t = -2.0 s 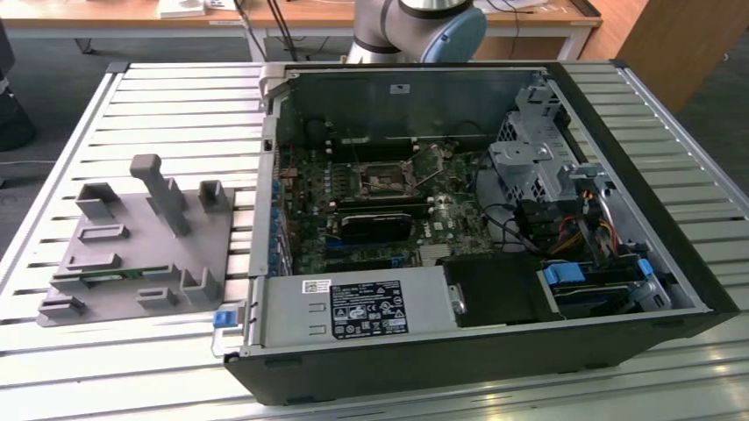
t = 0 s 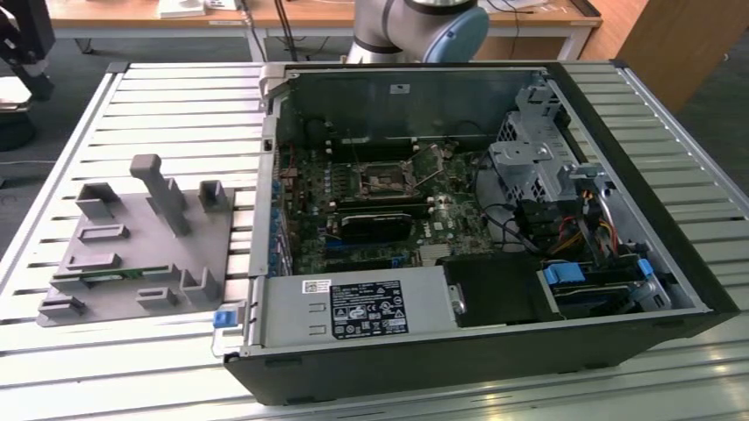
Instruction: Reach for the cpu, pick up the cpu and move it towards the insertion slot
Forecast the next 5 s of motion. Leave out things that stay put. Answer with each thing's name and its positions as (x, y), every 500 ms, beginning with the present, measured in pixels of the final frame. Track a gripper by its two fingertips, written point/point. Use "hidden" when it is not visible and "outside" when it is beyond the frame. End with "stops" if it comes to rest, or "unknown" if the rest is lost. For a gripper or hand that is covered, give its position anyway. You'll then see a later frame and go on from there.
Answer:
silver square CPU: (5, 94) (19, 94) (33, 94) (47, 94) (62, 93) (79, 92) (97, 91) (115, 91) (133, 91) (151, 90) (168, 90)
gripper: (46, 90)/outside (64, 90)/(10, 91) (78, 90)/(24, 90) (88, 89)/(35, 90) (102, 89)/(49, 90) (119, 89)/(66, 90) (135, 88)/(83, 89) (152, 88)/(101, 89) (168, 88)/(117, 88) (183, 87)/(133, 88) (201, 87)/(152, 88)

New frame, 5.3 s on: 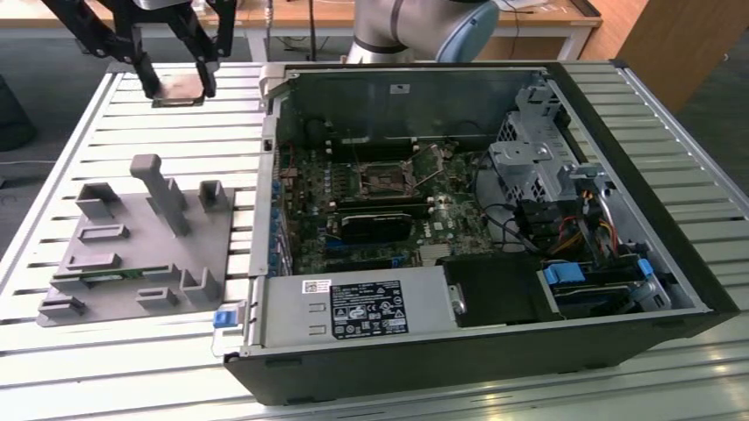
silver square CPU: (179, 90) (198, 89) (217, 88) (235, 87) (250, 83) (263, 80) (276, 77) (289, 74) (301, 71) (313, 69) (325, 67)
gripper: (212, 87)/(163, 87) (231, 86)/(182, 87) (250, 86)/(202, 87) (266, 84)/(219, 85) (279, 80)/(233, 81) (292, 77)/(247, 78) (304, 74)/(260, 74) (316, 71)/(272, 72) (328, 69)/(285, 69) (339, 67)/(296, 67) (349, 64)/(307, 65)

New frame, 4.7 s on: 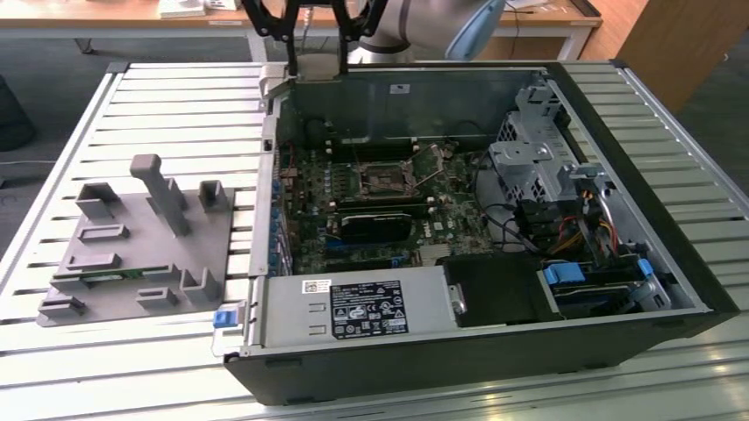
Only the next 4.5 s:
silver square CPU: (318, 68) (329, 66) (339, 64) (348, 61) (353, 57) (360, 54) (368, 51) (377, 48) (385, 45) (390, 43)
gripper: (343, 66)/(301, 66) (354, 64)/(312, 64) (363, 61)/(321, 61) (370, 58)/(330, 59) (376, 55)/(336, 55) (380, 51)/(340, 51) (385, 47)/(346, 47) (393, 45)/(355, 45) (403, 43)/(366, 43) (414, 42)/(377, 42)

